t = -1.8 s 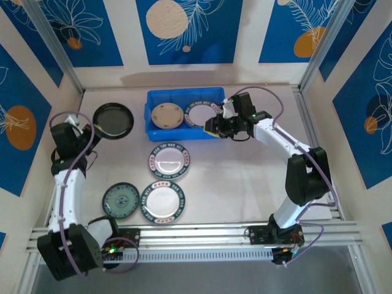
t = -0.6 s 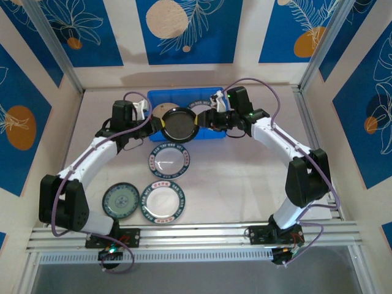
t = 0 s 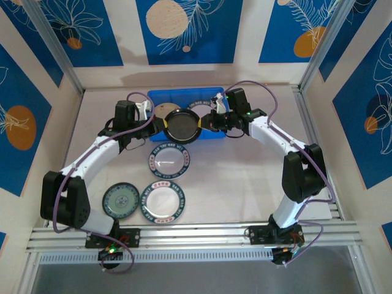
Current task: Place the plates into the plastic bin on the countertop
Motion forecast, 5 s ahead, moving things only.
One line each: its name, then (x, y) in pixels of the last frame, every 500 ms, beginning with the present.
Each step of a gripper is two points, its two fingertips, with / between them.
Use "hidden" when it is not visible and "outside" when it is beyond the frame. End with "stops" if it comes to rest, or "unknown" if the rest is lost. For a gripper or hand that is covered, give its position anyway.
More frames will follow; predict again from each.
black plate: (183, 126) (184, 119) (179, 105) (174, 105) (169, 113) stops
robot's left gripper: (166, 125)/(167, 125) (144, 125)/(163, 121) (140, 136)/(159, 131) (141, 137)/(158, 130) (139, 137)/(155, 130) (138, 138)/(154, 131) (137, 138)/(153, 131) (137, 139)/(152, 132) (137, 139)/(153, 132) (137, 140)/(153, 132) (130, 134)/(144, 125)
robot's right gripper: (199, 125)/(200, 125) (202, 121)/(202, 121) (197, 104)/(197, 104) (189, 106)/(190, 106) (184, 112)/(184, 112) (182, 111)/(182, 112) (181, 113)/(182, 113) (179, 111)/(184, 113) (179, 115)/(185, 116) (179, 115)/(186, 116) (181, 93)/(189, 93)

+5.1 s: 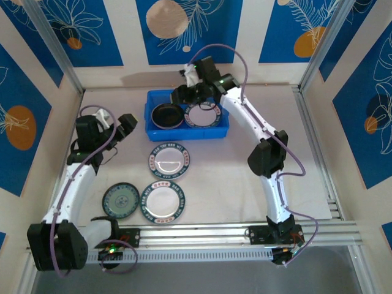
green patterned plate: (121, 200) (121, 200) (121, 200) (121, 200) (121, 200) (120, 201) (119, 202) (118, 202) (141, 179) (164, 156) (182, 139)
robot's left gripper: (122, 131)/(135, 119) (101, 131)/(112, 117) (102, 137)/(113, 123) (102, 140)/(114, 126) (104, 143)/(116, 129) (105, 146)/(117, 132) (106, 147)/(118, 133) (107, 147)/(119, 133) (107, 124)/(119, 113) (143, 117)/(158, 112) (163, 128)/(173, 127)
robot's right gripper: (172, 101)/(179, 101) (140, 156)/(145, 153) (131, 183)/(136, 180) (132, 187)/(137, 184) (133, 188)/(138, 185) (132, 192)/(136, 190) (133, 192)/(136, 191) (134, 190)/(134, 190) (140, 167)/(140, 167) (183, 151)/(183, 151) (205, 137)/(205, 137)

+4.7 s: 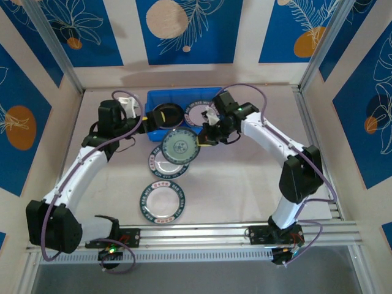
green patterned plate: (181, 146) (183, 135) (185, 126) (179, 110) (173, 105) (169, 112) (168, 115) stops
robot's left gripper: (149, 120)/(163, 117) (167, 129)/(173, 128) (171, 124)/(172, 124) (156, 127)/(170, 122) (142, 131)/(157, 125) (139, 134)/(154, 128) (138, 137)/(154, 131) (139, 136)/(154, 130) (139, 136)/(154, 130) (140, 137)/(155, 131) (136, 143)/(153, 137)
robot's right gripper: (199, 144)/(199, 144) (203, 133)/(204, 133) (201, 126)/(202, 127) (196, 112)/(196, 112) (187, 106)/(187, 107) (182, 115)/(182, 115) (178, 114)/(182, 116) (180, 116)/(185, 118) (178, 113)/(183, 115) (185, 103)/(190, 105) (189, 132)/(195, 132)

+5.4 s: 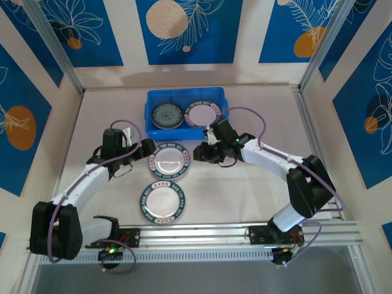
white plate with green lettered rim: (169, 160) (169, 160) (170, 159) (171, 159) (174, 150) (178, 135) (185, 122) (193, 113) (201, 111) stops
robot's left gripper: (138, 152)/(153, 146) (144, 161)/(152, 156) (150, 162)/(154, 159) (154, 158)/(154, 158) (151, 152)/(151, 152) (154, 130)/(154, 130) (164, 117)/(165, 117) (176, 108)/(176, 107) (184, 108)/(185, 108) (186, 108)/(189, 107) (182, 111)/(196, 107)
robot's right gripper: (195, 157)/(200, 158) (194, 161)/(197, 162) (195, 159)/(198, 159) (196, 158)/(198, 159) (209, 144)/(211, 145) (218, 128)/(223, 131) (217, 125)/(222, 128) (220, 118)/(224, 121) (223, 113)/(228, 117) (223, 116)/(228, 119) (221, 119)/(227, 122)

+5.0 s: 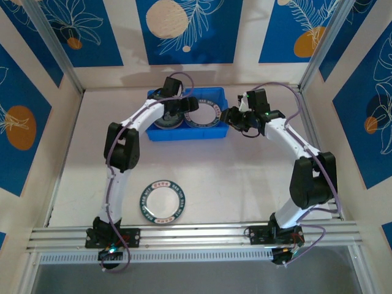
white plate with green lettered rim: (162, 202) (162, 202) (162, 202) (162, 202) (162, 202) (162, 202) (162, 202) (161, 202) (159, 201) (170, 175) (183, 148)
robot's left gripper: (182, 111)/(196, 107) (173, 104)/(192, 101) (167, 121)/(186, 119) (157, 149)/(176, 148) (149, 164)/(168, 161) (146, 168)/(165, 164) (145, 168)/(164, 164) (145, 169)/(163, 164) (143, 172)/(161, 167) (143, 161)/(161, 156) (161, 147)/(170, 144)
robot's right gripper: (221, 119)/(227, 122) (219, 128)/(226, 130) (202, 155)/(209, 156) (188, 177)/(195, 177) (181, 186)/(186, 186) (179, 191)/(184, 192) (181, 191)/(186, 192) (181, 192)/(185, 193) (179, 195)/(180, 195) (188, 181)/(188, 181) (206, 151)/(206, 151)

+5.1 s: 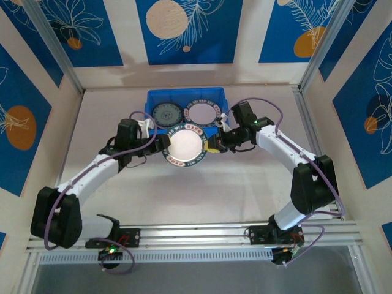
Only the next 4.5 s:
white plate with green lettered rim: (185, 145) (189, 134) (189, 105) (198, 105) (202, 111) stops
robot's left gripper: (164, 144)/(170, 141) (171, 130)/(171, 130) (173, 103)/(174, 102) (184, 101)/(185, 101) (188, 108)/(189, 107) (188, 108)/(192, 105) (181, 110)/(191, 106) (181, 108)/(193, 106) (167, 105)/(188, 104) (126, 139)/(149, 143)
robot's right gripper: (206, 149)/(206, 149) (209, 138)/(212, 140) (233, 117)/(239, 122) (238, 118)/(243, 123) (239, 120)/(244, 126) (238, 122)/(243, 128) (238, 127)/(243, 133) (238, 128)/(243, 134) (229, 126)/(247, 132) (243, 142)/(265, 142)

